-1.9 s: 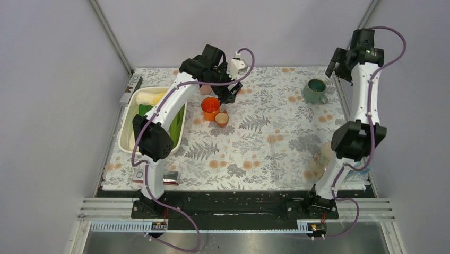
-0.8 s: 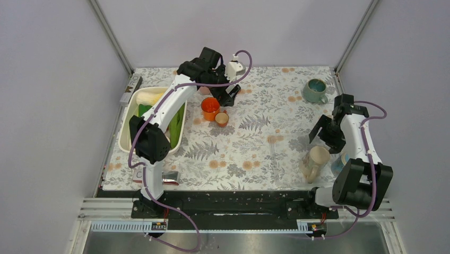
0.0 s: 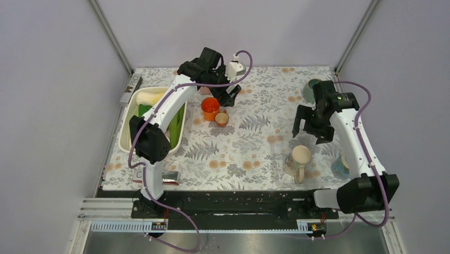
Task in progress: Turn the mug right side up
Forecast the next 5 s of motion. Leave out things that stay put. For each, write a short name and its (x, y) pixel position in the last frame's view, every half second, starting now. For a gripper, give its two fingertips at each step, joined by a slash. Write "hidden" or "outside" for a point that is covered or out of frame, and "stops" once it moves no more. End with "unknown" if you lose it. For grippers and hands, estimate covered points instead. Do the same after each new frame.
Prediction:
cream floral mug: (298, 161) (297, 162) (295, 162) (295, 162) (295, 162) (294, 161) (291, 157) (295, 150) (298, 144) (298, 133) (279, 101)
blue mug with yellow interior: (342, 166) (342, 166) (342, 166) (342, 166) (342, 166) (344, 165) (353, 163) (353, 163) (353, 163) (353, 163) (346, 165)
robot's left gripper: (224, 91)/(233, 105) (225, 92)/(234, 106) (224, 92)/(233, 106) (224, 93)/(233, 107) (224, 93)/(233, 107) (224, 93)/(233, 107) (224, 93)/(233, 107) (224, 94)/(233, 108) (225, 95)/(233, 109) (226, 96)/(234, 109) (231, 75)/(233, 96)
robot's right gripper: (294, 136)/(315, 143) (288, 163)/(310, 169) (285, 154)/(306, 159) (285, 156)/(306, 159) (285, 157)/(306, 159) (285, 165)/(306, 169) (281, 158)/(296, 163) (287, 159)/(299, 163) (294, 152)/(304, 157) (293, 151)/(296, 152) (271, 110)/(274, 112)

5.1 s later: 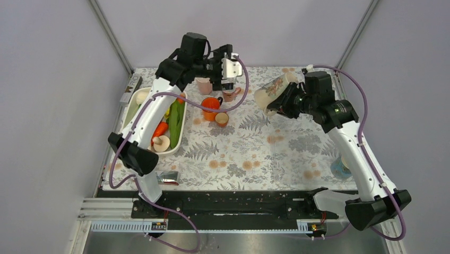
cream floral mug: (274, 93) (282, 78) (285, 74) (285, 74) (283, 74) (281, 76) (275, 84) (260, 96) (257, 105) (257, 105) (305, 98)
blue mug with yellow interior: (344, 166) (344, 166) (344, 166) (344, 166) (344, 166) (344, 166) (344, 166) (344, 166) (344, 166) (354, 166) (354, 166)
robot's left gripper: (234, 60)/(235, 83) (239, 33)/(237, 59) (251, 75)/(250, 96) (260, 65)/(261, 82) (263, 61)/(266, 74) (268, 66)/(268, 66) (264, 76)/(265, 78) (255, 85)/(256, 86) (247, 98)/(249, 99) (252, 95)/(254, 96) (241, 82)/(256, 88)
robot's right gripper: (268, 106)/(271, 108) (276, 83)/(278, 86) (276, 86)/(278, 89) (276, 86)/(278, 88) (275, 85)/(277, 88) (273, 83)/(275, 86) (270, 84)/(280, 95) (275, 92)/(291, 101) (263, 97)/(280, 101) (266, 106)/(268, 107) (313, 104)/(315, 104)

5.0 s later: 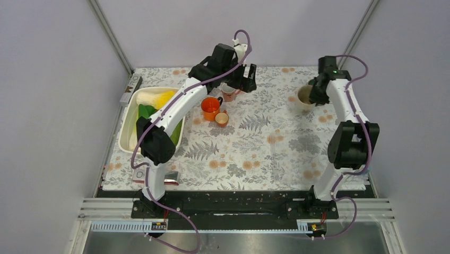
cream floral mug: (305, 98) (331, 105) (340, 107) (342, 107) (342, 107) (342, 107) (342, 107) (342, 107) hidden hidden hidden
blue mug with yellow interior: (354, 166) (354, 166) (352, 166) (345, 163) (345, 163) (345, 163) (337, 160) (314, 135) (288, 115) (280, 103) (273, 96)
robot's left gripper: (241, 82)/(256, 88) (237, 82)/(252, 89) (232, 81)/(248, 88) (231, 82)/(246, 89) (222, 81)/(236, 86) (220, 80)/(235, 86) (223, 81)/(237, 87) (231, 85)/(243, 92) (258, 97)/(262, 105) (267, 98)/(268, 106) (266, 103)/(266, 104)
robot's right gripper: (314, 104)/(316, 105) (344, 113)/(346, 114) (341, 105)/(358, 115) (358, 122)/(375, 138) (368, 162)/(372, 181) (364, 154)/(367, 172) (356, 160)/(357, 164) (321, 120)/(324, 123) (294, 95)/(297, 96) (285, 83)/(287, 84) (276, 74)/(279, 74)

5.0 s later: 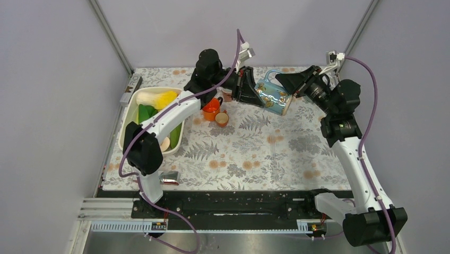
blue mug with yellow interior: (274, 95) (257, 105) (242, 123) (244, 121) (250, 120) (261, 110) (280, 87) (289, 85) (293, 83) stops
robot's left gripper: (267, 104)/(266, 105) (260, 109)/(260, 110) (235, 130)/(234, 132) (237, 127)/(235, 128) (241, 126)/(239, 128) (250, 113)/(243, 121) (242, 89)/(240, 105) (228, 88)/(231, 103) (221, 85)/(229, 100) (206, 72)/(218, 85) (162, 98)/(182, 105)
robot's right gripper: (276, 75)/(279, 75) (268, 93)/(281, 98) (271, 80)/(289, 83) (247, 105)/(263, 103) (248, 114)/(258, 112) (266, 109)/(266, 109) (289, 84)/(289, 84) (301, 79)/(301, 79) (297, 81)/(306, 84) (296, 66)/(315, 70) (292, 99)/(312, 100)

